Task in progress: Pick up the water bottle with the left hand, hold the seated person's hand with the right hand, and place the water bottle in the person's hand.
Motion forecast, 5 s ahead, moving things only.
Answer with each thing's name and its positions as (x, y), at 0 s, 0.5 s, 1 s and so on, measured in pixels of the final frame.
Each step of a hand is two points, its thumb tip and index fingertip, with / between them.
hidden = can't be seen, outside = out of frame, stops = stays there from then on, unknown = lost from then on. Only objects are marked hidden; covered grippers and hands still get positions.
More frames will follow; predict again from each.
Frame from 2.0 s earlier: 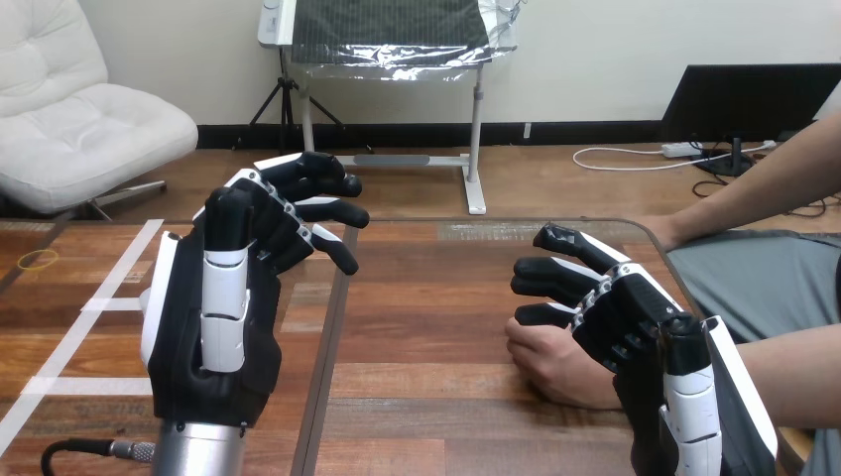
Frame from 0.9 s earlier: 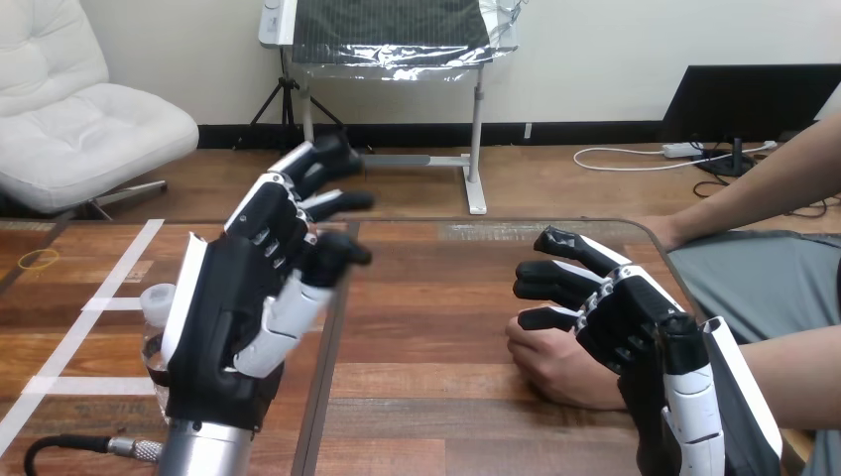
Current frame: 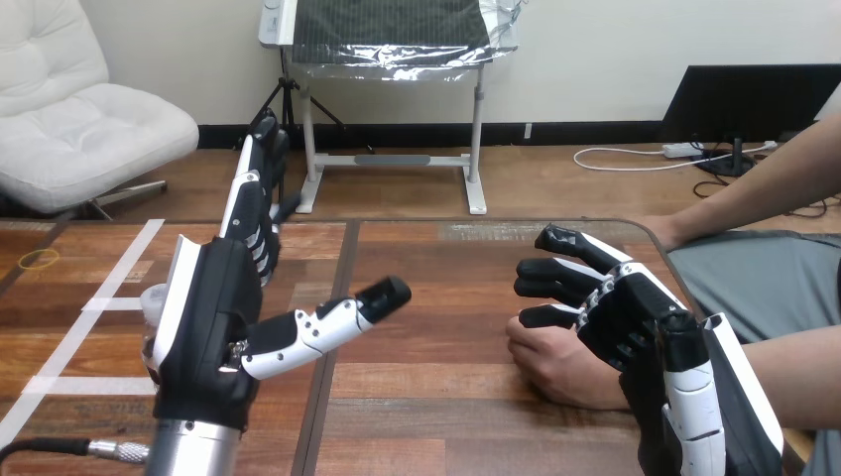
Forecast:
left robot hand: (403, 287)/(268, 116) (389, 296)/(246, 113) (342, 278)/(181, 99) (283, 253)/(101, 84) (243, 240)/(49, 86) (222, 240)/(31, 97) (214, 244)/(28, 111) (217, 254)/(43, 138) (222, 276)/(66, 181) (228, 293)/(88, 215) (233, 300)/(103, 231)
right robot hand: (678, 317)/(537, 237) (664, 315)/(531, 240) stops

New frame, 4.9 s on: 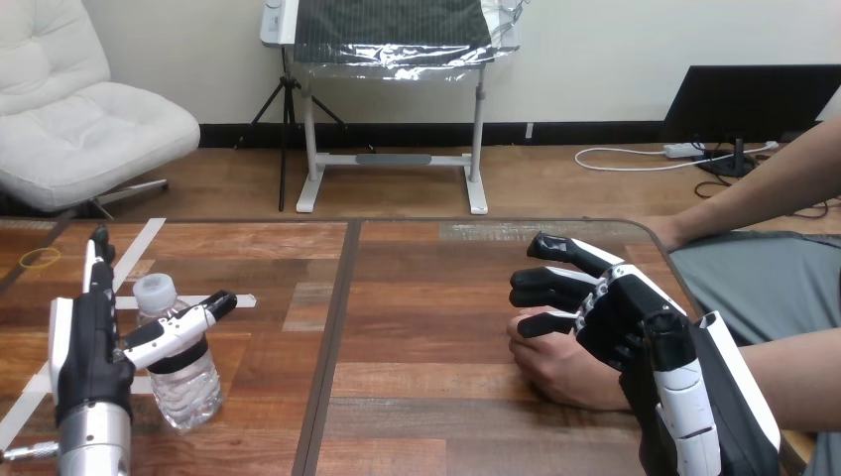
clear plastic water bottle: (176, 356) (174, 353) (173, 351) (172, 351) (173, 348) (174, 345) (177, 342) (187, 338) stops
left robot hand: (233, 300)/(101, 229) (234, 299)/(108, 237) (235, 298)/(113, 244) (233, 293)/(116, 246) (235, 294)/(122, 253) (238, 297)/(131, 258) (244, 298)/(141, 264) (254, 301)/(157, 268) (254, 298)/(180, 270) (244, 290)/(203, 273) (246, 290)/(213, 280)

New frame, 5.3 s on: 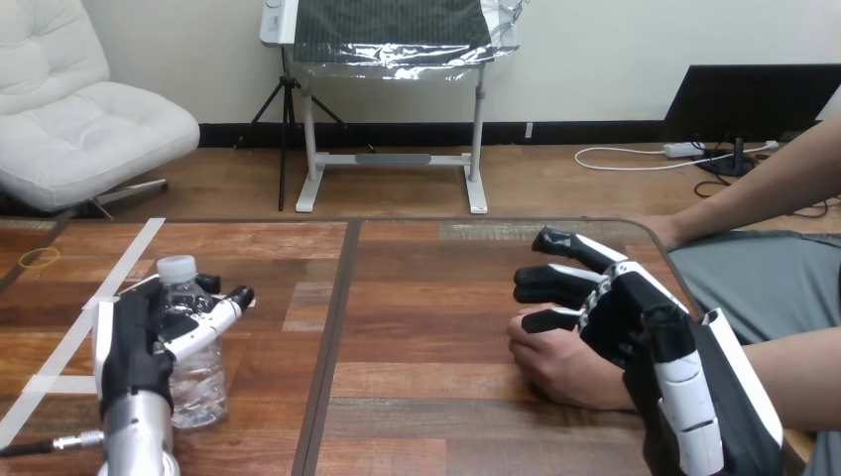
clear plastic water bottle: (191, 346) (204, 345) (214, 338) (224, 309) (231, 277) (234, 260) (232, 247) (231, 237) (226, 232) stops
left robot hand: (250, 292)/(217, 284) (264, 292)/(232, 283) (277, 283)/(243, 276) (289, 258)/(255, 249) (303, 227)/(267, 220) (310, 209)/(273, 203) (309, 196)/(272, 189) (308, 185)/(270, 179) (304, 178)/(265, 172) (300, 177)/(262, 170) (296, 176)/(258, 169)
right robot hand: (662, 309)/(534, 241) (665, 292)/(544, 229) (661, 275)/(555, 220) (640, 257)/(568, 202) (624, 243)/(593, 168) (611, 267)/(607, 170) (616, 312)/(623, 194) (631, 346)/(632, 221) (641, 373)/(633, 249) (651, 391)/(635, 271) (661, 409)/(637, 292)

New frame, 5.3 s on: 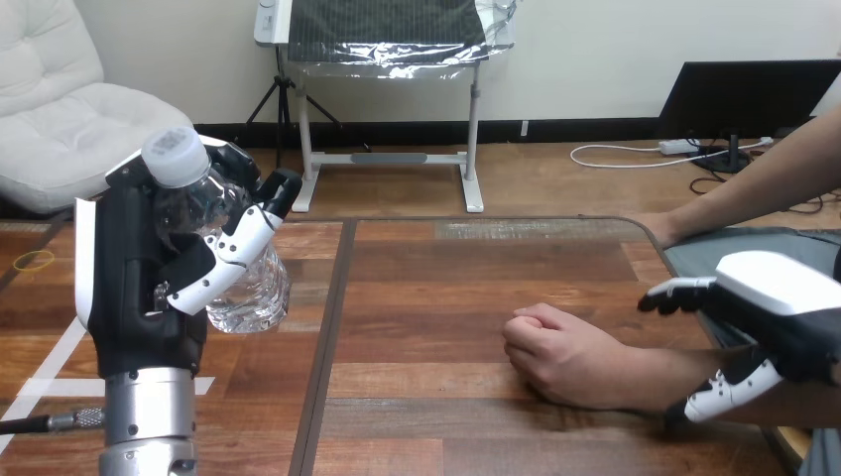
clear plastic water bottle: (218, 233) (216, 233) (218, 233) (219, 233) (219, 233) (217, 233) (215, 233) (209, 233) (199, 233) stops
left robot hand: (293, 175)/(256, 168) (292, 174)/(255, 168) (294, 175)/(257, 169) (294, 175)/(258, 170) (294, 175)/(258, 170) (293, 174)/(257, 169) (291, 175)/(254, 169) (285, 176)/(248, 171) (274, 176)/(237, 172) stops
right robot hand: (668, 419)/(639, 305) (671, 438)/(635, 326) (675, 446)/(635, 335) (671, 447)/(634, 341) (663, 439)/(629, 340) (655, 434)/(629, 340) (649, 426)/(632, 341) stops

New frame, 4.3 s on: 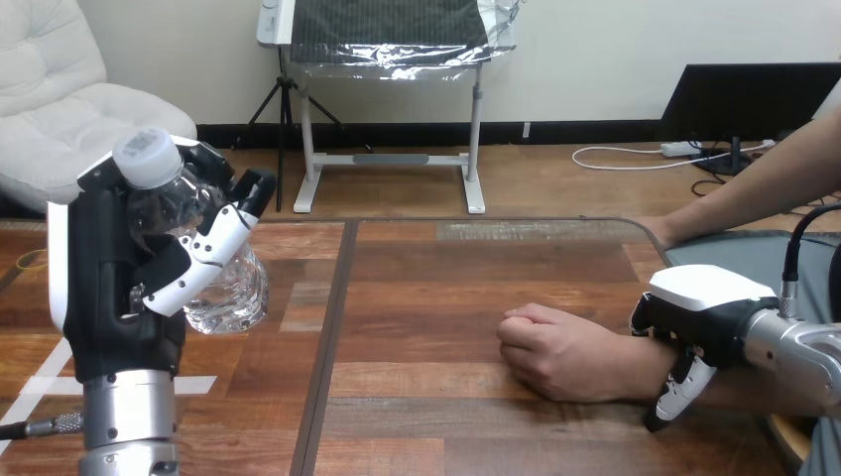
clear plastic water bottle: (195, 233) (198, 234) (205, 235) (219, 229) (235, 219) (251, 214) (264, 210) (288, 202) (321, 210) (353, 217) (386, 225)
left robot hand: (268, 176)/(231, 172) (273, 178)/(236, 174) (278, 178)/(242, 174) (291, 173)/(256, 168) (306, 167)/(270, 161) (318, 162)/(284, 156) (328, 158)/(297, 153) (348, 150)/(318, 146) (380, 160)/(351, 153) (411, 169)/(384, 159) (443, 179)/(417, 166)
right robot hand: (649, 425)/(633, 339) (649, 425)/(633, 339) (650, 428)/(638, 337) (647, 412)/(641, 319) (636, 383)/(639, 291) (627, 366)/(632, 274) (622, 360)/(628, 270) (620, 360)/(628, 268) (601, 353)/(611, 262) (583, 345)/(594, 256) (564, 338)/(577, 250)
human hand on the left: (506, 313)/(510, 335) (506, 309)/(509, 334) (509, 306)/(502, 334) (507, 288)/(485, 316) (499, 260)/(461, 300) (489, 242)/(440, 291) (482, 243)/(435, 295) (478, 245)/(431, 297) (462, 245)/(417, 293) (446, 245)/(403, 289) (430, 245)/(389, 285)

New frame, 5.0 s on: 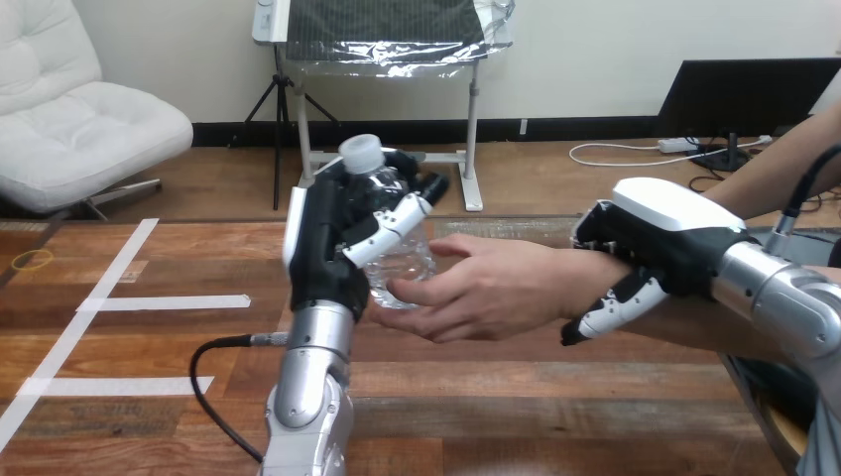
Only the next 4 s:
clear plastic water bottle: (386, 225) (407, 222) (406, 222) (406, 225) (412, 221) (417, 216) (423, 214) (428, 221) (433, 227)
left robot hand: (443, 179)/(417, 166) (467, 180)/(439, 166) (467, 180)/(438, 166) (467, 180)/(436, 167) (473, 177)/(444, 155) (479, 175)/(452, 144) (477, 171)/(455, 133) (442, 164)/(438, 125) (406, 157)/(421, 117)
right robot hand: (564, 338)/(577, 250) (548, 333)/(561, 246) (544, 334)/(557, 247) (544, 331)/(559, 249) (543, 329)/(560, 248) (541, 327)/(561, 247) (541, 324)/(561, 244) (543, 320)/(553, 234) (546, 315)/(544, 224)
human hand on the left: (430, 245)/(389, 285) (434, 246)/(385, 280) (434, 247)/(385, 280) (436, 247)/(388, 279) (440, 244)/(391, 275) (444, 242)/(394, 270) (448, 240)/(398, 269) (455, 245)/(403, 277) (462, 249)/(408, 286)

